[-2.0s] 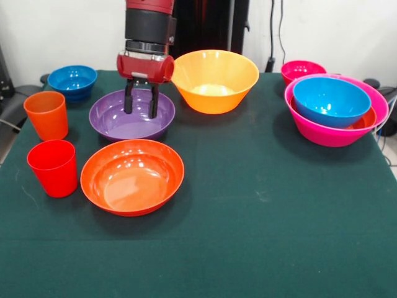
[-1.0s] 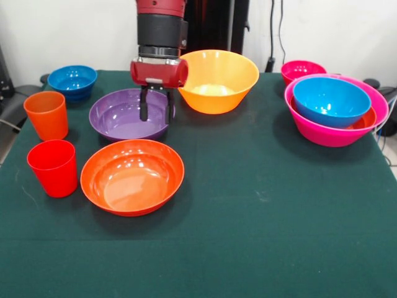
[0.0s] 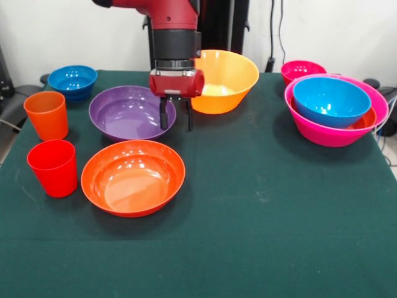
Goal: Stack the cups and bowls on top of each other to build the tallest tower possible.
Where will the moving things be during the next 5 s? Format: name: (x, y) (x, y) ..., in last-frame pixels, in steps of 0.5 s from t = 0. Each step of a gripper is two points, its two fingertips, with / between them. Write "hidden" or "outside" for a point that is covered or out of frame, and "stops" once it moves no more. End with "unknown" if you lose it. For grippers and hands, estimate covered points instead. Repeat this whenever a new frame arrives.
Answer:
purple bowl: (132, 115) (131, 115) (128, 118) (128, 118) (128, 118) (128, 118) (128, 118) (134, 112) (139, 103) (138, 101) (135, 100)
gripper: (186, 131)/(169, 130) (181, 131)/(164, 129) (173, 128)/(157, 125) (167, 124)/(150, 121) (161, 122)/(145, 118) (163, 122)/(146, 118) (166, 121)/(149, 118) (174, 126)/(158, 123) (177, 129)/(161, 126) stops

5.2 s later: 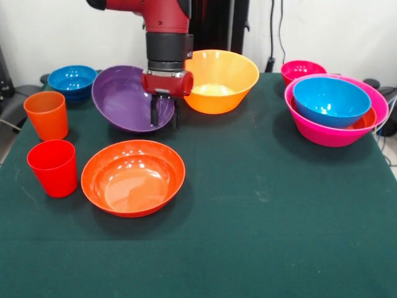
purple bowl: (133, 99) (131, 105) (131, 105) (129, 106) (129, 108) (123, 109) (116, 104) (109, 84) (107, 65) (134, 53) (166, 51)
gripper: (175, 129)/(159, 126) (167, 125)/(151, 122) (169, 125)/(152, 122) (167, 126)/(161, 124) (167, 124)/(162, 123) (164, 123)/(159, 122) (137, 98)/(137, 98) (115, 75)/(115, 75) (122, 57)/(122, 57) (150, 45)/(150, 45) (184, 41)/(184, 41)

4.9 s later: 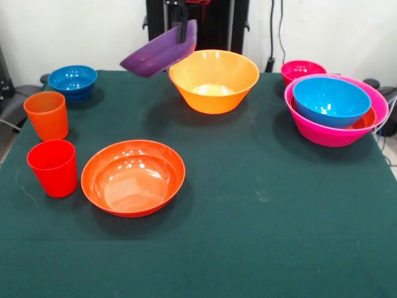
purple bowl: (161, 51) (184, 50) (224, 45) (267, 42) (282, 55) (277, 72) (288, 72) (305, 58) (315, 47) (301, 61) (294, 67)
large yellow bowl: (214, 81) (214, 81) (214, 81) (214, 81) (216, 80) (226, 76) (225, 77) (207, 83) stops
gripper: (180, 42)/(180, 42) (201, 41)/(201, 41) (244, 35)/(244, 35) (290, 31)/(290, 31) (304, 45)/(304, 45) (299, 60)/(299, 60) (309, 63)/(309, 63) (328, 46)/(328, 46) (333, 35)/(333, 35) (315, 53)/(315, 53) (307, 65)/(307, 65)

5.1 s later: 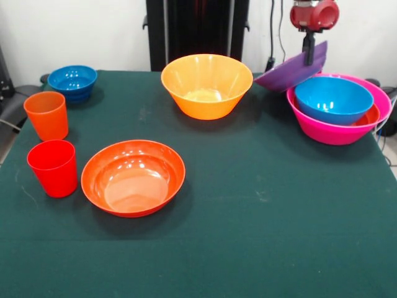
purple bowl: (293, 68) (305, 57) (322, 37) (324, 43) (321, 63) (317, 77) (317, 87) (322, 87) (323, 76) (315, 66) (313, 63)
large pink bowl: (339, 109) (341, 110) (341, 110) (341, 110) (341, 110) (341, 109) (334, 102) (328, 99) stops
medium blue bowl: (334, 102) (336, 102) (336, 102) (336, 102) (336, 102) (334, 102) (327, 96) stops
shallow red bowl: (337, 111) (339, 112) (339, 112) (339, 112) (339, 112) (339, 111) (334, 104) (329, 101) stops
gripper: (307, 65)/(307, 65) (319, 51)/(319, 51) (340, 21)/(340, 21) (338, 34)/(338, 34) (330, 58)/(330, 58) (325, 71)/(325, 71) (327, 83)/(327, 83) (333, 81)/(333, 81) (336, 63)/(336, 63) (329, 54)/(329, 54) (329, 51)/(329, 51)

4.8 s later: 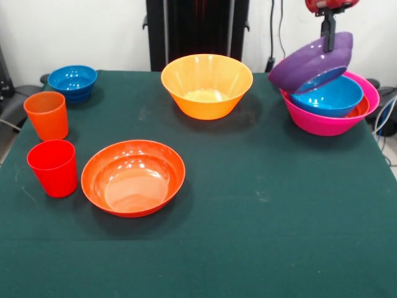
purple bowl: (312, 63) (313, 62) (308, 66) (299, 70) (313, 70) (312, 64) (293, 58) (288, 65) (293, 63) stops
large pink bowl: (329, 101) (329, 101) (315, 95) (305, 88) (308, 84) (304, 80) (299, 75) (296, 68) (303, 68) stops
medium blue bowl: (325, 94) (324, 94) (311, 86) (301, 81) (310, 78) (307, 73) (296, 62) (297, 61) (303, 60) stops
small pink bowl: (300, 71) (300, 71) (300, 69) (300, 63) (302, 63) hidden hidden hidden hidden hidden hidden
gripper: (326, 53)/(326, 53) (329, 53)/(329, 53) (322, 60)/(322, 60) (306, 69)/(306, 69) (300, 70)/(294, 64) (294, 60)/(288, 54) (293, 34)/(288, 26) (275, 3)/outside outside outside outside

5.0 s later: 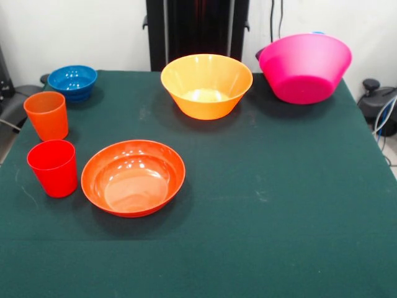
gripper: outside outside outside outside outside/(217, 1) outside/(256, 7) (305, 14)/(287, 26) (319, 29)/(301, 40) (305, 48)/(289, 58) (270, 54)/(255, 59) (253, 41)/(239, 44)

